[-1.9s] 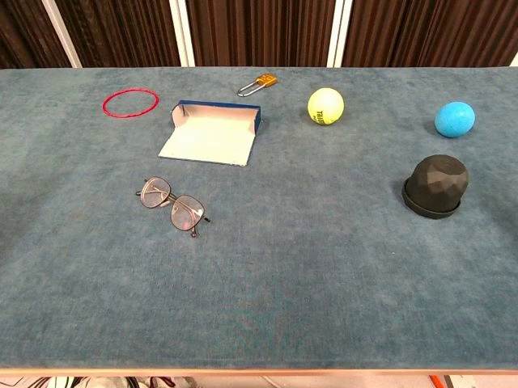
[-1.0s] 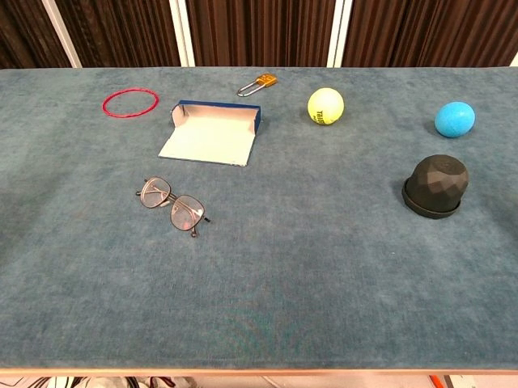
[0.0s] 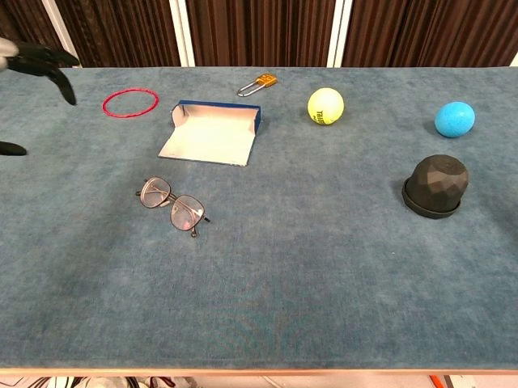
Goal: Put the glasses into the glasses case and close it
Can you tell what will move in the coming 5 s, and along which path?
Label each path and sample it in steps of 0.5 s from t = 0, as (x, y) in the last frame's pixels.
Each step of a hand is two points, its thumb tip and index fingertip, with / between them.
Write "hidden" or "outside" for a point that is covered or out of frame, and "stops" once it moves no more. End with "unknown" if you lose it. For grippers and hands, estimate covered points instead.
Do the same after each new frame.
wire-frame glasses: (172, 205) (172, 205) (172, 205) (179, 202) (179, 202) (179, 202) (180, 200) (183, 192) (184, 169) (193, 136) (197, 117)
five-fingered robot hand: (24, 151)/(74, 103) (115, 187)/(147, 155) (163, 207)/(185, 187) (177, 203)/(189, 194) (176, 202)/(185, 194) (176, 201)/(185, 193) (178, 197)/(184, 191) (180, 189)/(185, 183) (180, 165)/(186, 159) (187, 133)/(192, 128) (190, 116)/(195, 110)

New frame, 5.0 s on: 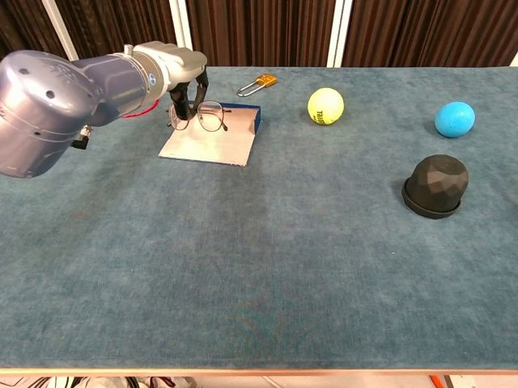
wire-frame glasses: (197, 116) (200, 124) (204, 130) (213, 133) stops
five-fingered robot hand: (190, 116)/(195, 110) (193, 124)/(198, 119) (200, 130)/(205, 124) (209, 133)/(215, 126) (210, 133)/(217, 123) (206, 130)/(216, 116) (216, 122)/(229, 100) (207, 115)/(226, 89) (181, 150)/(200, 111) (192, 158)/(208, 120) (199, 160)/(215, 122)

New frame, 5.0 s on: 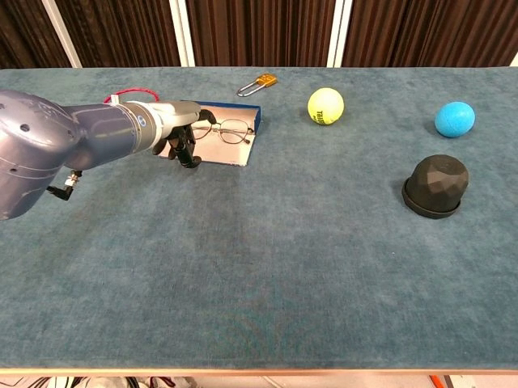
wire-frame glasses: (216, 130) (216, 130) (216, 130) (216, 128) (216, 125) (219, 123) (221, 122) stops
five-fingered robot hand: (199, 160)/(215, 122) (202, 161)/(218, 124) (203, 163)/(218, 126) (202, 161)/(216, 125) (202, 159)/(216, 123) (208, 156)/(221, 120) (210, 154)/(222, 118) (210, 154)/(220, 118) (211, 152)/(223, 115) (210, 154)/(221, 116) (213, 154)/(226, 111)

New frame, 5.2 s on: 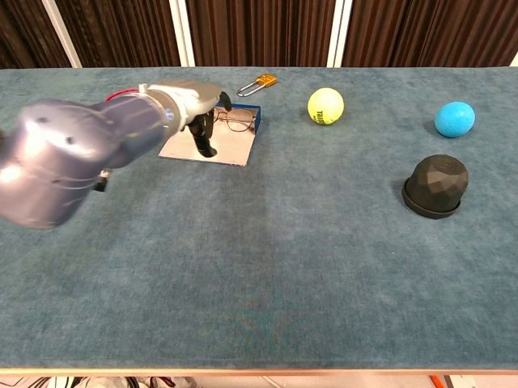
blue glasses case: (212, 133) (212, 133) (212, 133) (212, 133) (212, 133) (215, 126) (218, 121) (219, 119) (218, 120) (218, 124) (209, 134)
five-fingered robot hand: (214, 154)/(228, 109) (185, 162)/(214, 109) (183, 170)/(209, 126) (188, 168)/(211, 129) (191, 165)/(213, 130) (192, 155)/(211, 131) (197, 144)/(211, 127) (205, 135)/(214, 122) (200, 131)/(207, 121) (198, 137)/(205, 125) (187, 139)/(194, 126)

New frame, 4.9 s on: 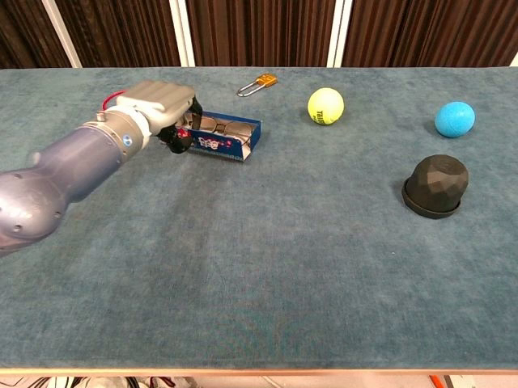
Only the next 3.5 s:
five-fingered robot hand: (188, 143)/(195, 130) (185, 124)/(191, 111) (199, 116)/(206, 103) (208, 120)/(216, 108) (214, 115)/(228, 87) (205, 98)/(224, 53) outside outside

